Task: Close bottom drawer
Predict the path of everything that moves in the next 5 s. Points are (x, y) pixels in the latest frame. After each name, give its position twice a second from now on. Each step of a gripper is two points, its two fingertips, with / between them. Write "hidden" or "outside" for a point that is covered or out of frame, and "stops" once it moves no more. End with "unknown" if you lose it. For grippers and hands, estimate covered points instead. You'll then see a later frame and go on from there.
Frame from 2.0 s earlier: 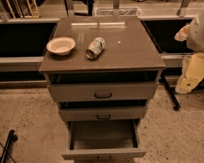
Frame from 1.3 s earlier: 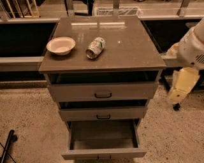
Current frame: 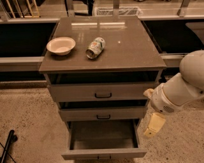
robot gripper with yellow fingers: (144, 94)/(146, 136) (142, 103)/(145, 142) (138, 106)/(143, 142) (135, 110)/(141, 146) (128, 120)/(135, 155) (122, 129)/(129, 161) (120, 132)/(127, 162) (117, 140)/(121, 162) (113, 148)/(116, 162) (113, 153)/(115, 162) (113, 153)/(117, 162)

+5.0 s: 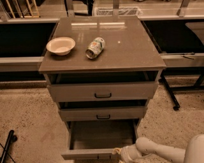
grey drawer with black handle: (104, 141) (104, 139) (104, 137) (104, 136) (104, 136) (104, 136) (104, 136) (104, 135) (103, 132) (103, 129) (103, 128)
robot gripper with yellow fingers: (113, 153)/(117, 162) (113, 151)/(118, 162) (113, 148)/(120, 162) (113, 147)/(120, 162) (111, 148)/(117, 162) (110, 151)/(114, 162) (111, 157)/(111, 159) (112, 153)/(113, 157) (114, 146)/(115, 160) (115, 139)/(117, 162) (114, 137)/(117, 162)

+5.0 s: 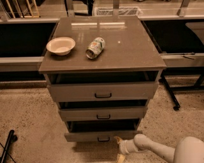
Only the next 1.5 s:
robot gripper with yellow fingers: (114, 137)/(117, 162) (112, 138)/(113, 155) (113, 140)/(113, 144) (113, 138)/(114, 145)

